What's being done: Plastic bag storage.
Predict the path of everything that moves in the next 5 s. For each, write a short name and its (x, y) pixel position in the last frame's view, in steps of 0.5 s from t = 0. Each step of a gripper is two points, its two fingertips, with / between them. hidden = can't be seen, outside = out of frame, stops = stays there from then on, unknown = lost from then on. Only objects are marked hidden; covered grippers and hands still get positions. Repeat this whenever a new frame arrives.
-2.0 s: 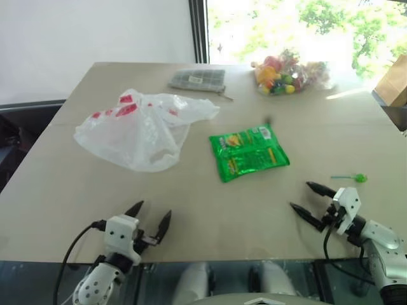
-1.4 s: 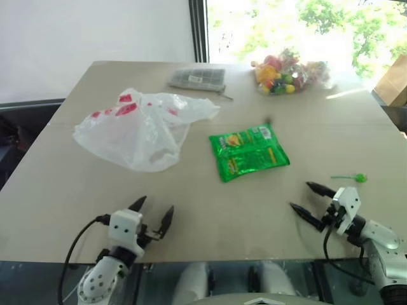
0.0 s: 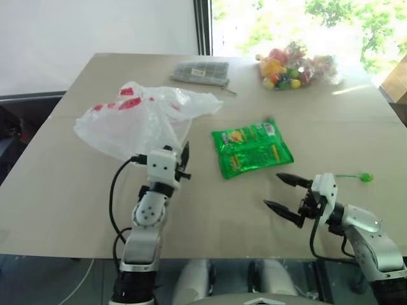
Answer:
white plastic bag with red print: (145, 122) (144, 127) (139, 131) (134, 134) (132, 135) (127, 143) (125, 147) (148, 135) (154, 138) (152, 139) (150, 140)
green snack packet: (252, 148) (253, 148) (249, 150) (231, 158) (213, 161) (177, 159) (166, 137) (176, 105) (172, 125) (174, 128) (182, 129)
green lollipop: (358, 177) hidden hidden (352, 172) (353, 172) (353, 172) (351, 170) (353, 171) (348, 168) stops
left gripper: (169, 144)/(188, 142) (149, 158)/(159, 158) (133, 167)/(137, 167) (138, 169)/(142, 169) (151, 167)/(155, 167) (174, 172)/(177, 173) (190, 176)/(193, 177) (217, 168)/(220, 170) (217, 182)/(220, 184) (209, 186)/(213, 188) (206, 184)/(209, 186)
right gripper: (264, 201)/(277, 175) (270, 163)/(285, 149) (268, 143)/(281, 139) (253, 153)/(257, 153) (234, 154)/(236, 156) (189, 150)/(190, 152) (181, 130)/(183, 132) (190, 100)/(192, 104) (188, 123)/(190, 126) (188, 124)/(201, 119) (214, 128)/(228, 105)

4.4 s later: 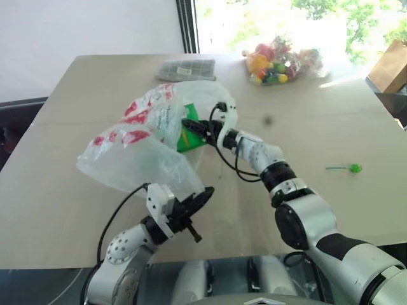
white plastic bag with red print: (153, 139) (150, 140) (150, 140) (185, 120) (215, 115) (220, 120) (225, 124) (224, 124) (219, 122) (223, 121) (219, 123)
green snack packet: (172, 128) (182, 129) (182, 129) (213, 117) (231, 115) (234, 122) (237, 126) (237, 126) (234, 126) stops
green lollipop: (347, 168) (347, 168) (347, 168) (350, 169) hidden hidden (355, 172) (340, 169) (260, 154) hidden hidden
left gripper: (211, 187)/(214, 189) (205, 184)/(209, 186) (207, 184)/(211, 186) (198, 156)/(201, 157) (191, 140)/(193, 142) (197, 145)/(199, 147) (198, 150)/(202, 152) (200, 150)/(203, 151) (201, 149)/(204, 151) (201, 151)/(205, 153) (199, 152)/(202, 154)
right gripper: (182, 121)/(195, 121) (215, 132)/(228, 109) (211, 112)/(227, 91) (266, 99)/(270, 94) (310, 113)/(317, 107) (341, 149)/(353, 136) (354, 176)/(368, 161) (335, 173)/(349, 161) (263, 156)/(270, 147) (216, 128)/(227, 112) (252, 134)/(266, 111)

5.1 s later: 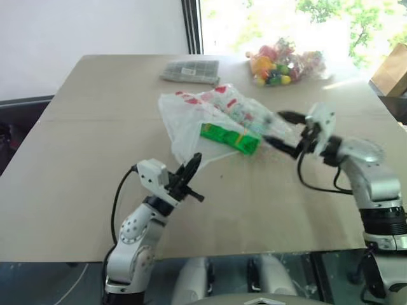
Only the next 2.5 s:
white plastic bag with red print: (218, 123) (219, 123) (221, 98) (223, 67) (226, 68) (246, 131)
green snack packet: (233, 126) (233, 126) (227, 110) (219, 91) (220, 96) (237, 140)
left gripper: (198, 152)/(202, 154) (199, 152)/(202, 153) (181, 102)/(184, 103) (159, 38)/(162, 38) (149, 38)/(157, 42) (154, 151)/(180, 166)
right gripper: (263, 137)/(277, 113) (280, 152)/(298, 136) (292, 101)/(305, 91) (302, 38)/(309, 34) (301, 27)/(308, 24) (289, 137)/(306, 122)

